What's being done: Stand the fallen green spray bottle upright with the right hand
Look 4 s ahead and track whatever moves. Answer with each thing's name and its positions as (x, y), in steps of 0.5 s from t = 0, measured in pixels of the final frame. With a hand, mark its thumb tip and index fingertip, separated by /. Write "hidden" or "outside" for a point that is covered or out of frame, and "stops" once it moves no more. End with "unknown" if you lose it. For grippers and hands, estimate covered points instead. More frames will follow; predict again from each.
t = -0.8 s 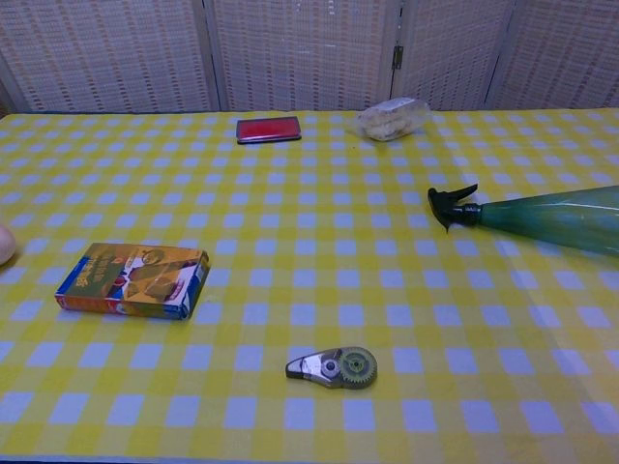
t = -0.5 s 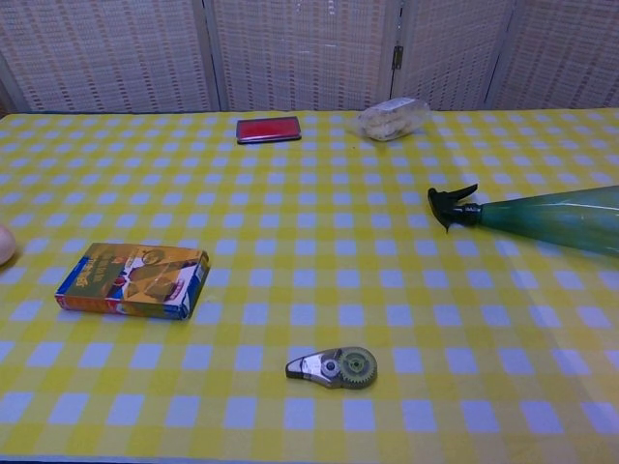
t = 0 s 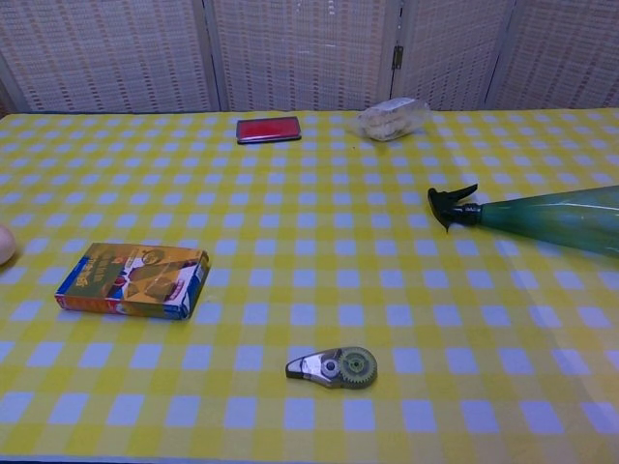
green spray bottle: (559, 218) (559, 218) (559, 218) (551, 212) (525, 158) (503, 139) (514, 149) (529, 151) (530, 151)
right robot hand: outside (589, 204)/(549, 153) (562, 235)/(529, 188) (543, 225)/(517, 186) (506, 167)/(494, 121) (493, 136)/(487, 100) (516, 147)/(512, 123) (562, 149)/(567, 113) (602, 139)/(616, 84)

